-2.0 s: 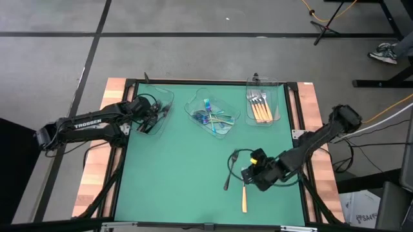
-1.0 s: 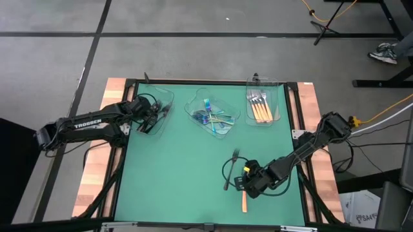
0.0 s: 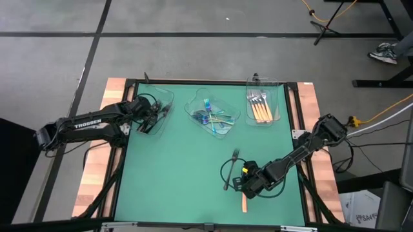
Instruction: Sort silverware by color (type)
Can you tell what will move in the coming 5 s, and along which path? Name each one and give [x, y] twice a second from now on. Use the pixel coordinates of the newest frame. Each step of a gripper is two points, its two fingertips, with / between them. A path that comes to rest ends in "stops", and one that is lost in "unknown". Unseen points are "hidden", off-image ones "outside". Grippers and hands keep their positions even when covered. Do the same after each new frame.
wooden-handled fork: [244, 190] [244, 189] [245, 187] [246, 185] [246, 178] [246, 171] [245, 158] [255, 136] [266, 113] [268, 103] [264, 99]
robot's right gripper: [242, 186]/[245, 185] [244, 186]/[246, 186] [245, 184]/[245, 183] [244, 180]/[244, 180] [245, 173]/[245, 173] [244, 165]/[244, 165] [242, 157]/[242, 157] [253, 139]/[253, 139] [268, 110]/[268, 110] [272, 90]/[272, 90] [266, 89]/[266, 89]

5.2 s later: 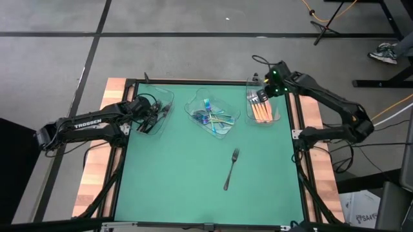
wooden-handled fork: [261, 99] [256, 101] [252, 102] [249, 102] [249, 103] [248, 106] stops
robot's left gripper: [147, 111]/[149, 112] [147, 111]/[149, 112] [147, 111]/[149, 112] [147, 111]/[149, 112] [147, 111]/[149, 112] [147, 111]/[149, 112] [147, 111]/[149, 112] [150, 104]/[152, 105] [162, 101]/[163, 102] [168, 108]/[170, 110] [187, 122]/[189, 124]
robot's right gripper: [265, 92]/[265, 92] [260, 95]/[260, 95] [257, 99]/[257, 99] [256, 101]/[256, 101] [256, 101]/[256, 101] [254, 101]/[257, 100] [254, 98]/[257, 96] [261, 90]/[264, 89] [276, 96]/[280, 94] [286, 100]/[288, 98] [274, 107]/[275, 105]

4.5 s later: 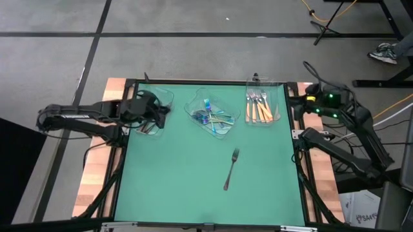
robot's left gripper: [168, 108]/[170, 110] [187, 122]/[189, 124] [200, 139]/[201, 140] [204, 138]/[205, 140] stops
robot's right gripper: [286, 100]/[288, 98] [274, 107]/[275, 105] [275, 109]/[276, 107] [275, 101]/[275, 98] [258, 108]/[258, 105] [241, 157]/[239, 153] [233, 173]/[231, 170] [232, 170]/[230, 166] stops

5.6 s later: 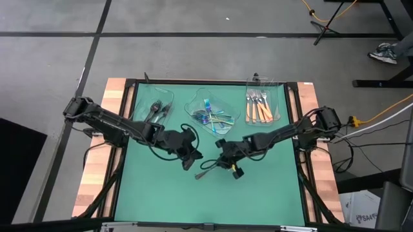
black fork: [214, 166] [201, 165] [200, 164] [199, 162] [197, 161] [195, 161] [197, 151] [188, 126] [166, 109] [156, 109] [156, 114]
robot's left gripper: [202, 155]/[203, 157] [199, 158]/[200, 160] [197, 161]/[199, 163] [196, 165]/[197, 166] [196, 165]/[196, 165] [194, 165]/[194, 165] [195, 158]/[195, 158] [192, 136]/[192, 136] [164, 115]/[164, 115] [149, 113]/[149, 113] [150, 117]/[150, 117]
robot's right gripper: [218, 165]/[218, 165] [206, 162]/[206, 162] [202, 158]/[202, 158] [201, 156]/[201, 156] [201, 156]/[201, 156] [201, 156]/[201, 155] [206, 157]/[204, 153] [227, 149]/[226, 144] [259, 135]/[257, 128] [282, 130]/[280, 124] [271, 138]/[270, 132]

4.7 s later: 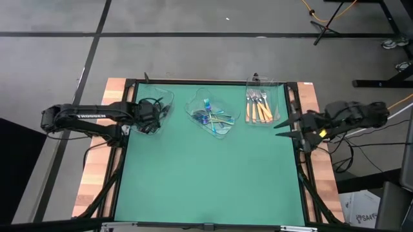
robot's left gripper: [147, 117]/[147, 117] [149, 117]/[149, 117] [146, 119]/[146, 119] [145, 119]/[146, 119] [145, 119]/[145, 119] [144, 118]/[147, 120] [156, 109]/[158, 111] [160, 102]/[162, 105] [158, 116]/[158, 120] [153, 119]/[153, 123] [158, 123]/[158, 127]
robot's right gripper: [276, 134]/[275, 128] [272, 139]/[271, 133] [271, 141]/[269, 136] [265, 143]/[264, 138] [264, 143]/[263, 138] stops

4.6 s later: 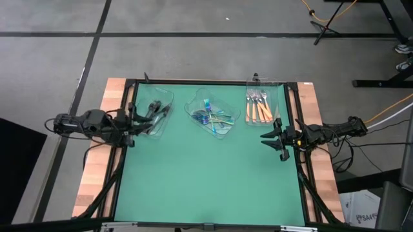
robot's left gripper: [153, 120]/[152, 124] [159, 125]/[159, 129] [162, 124]/[162, 128] stops

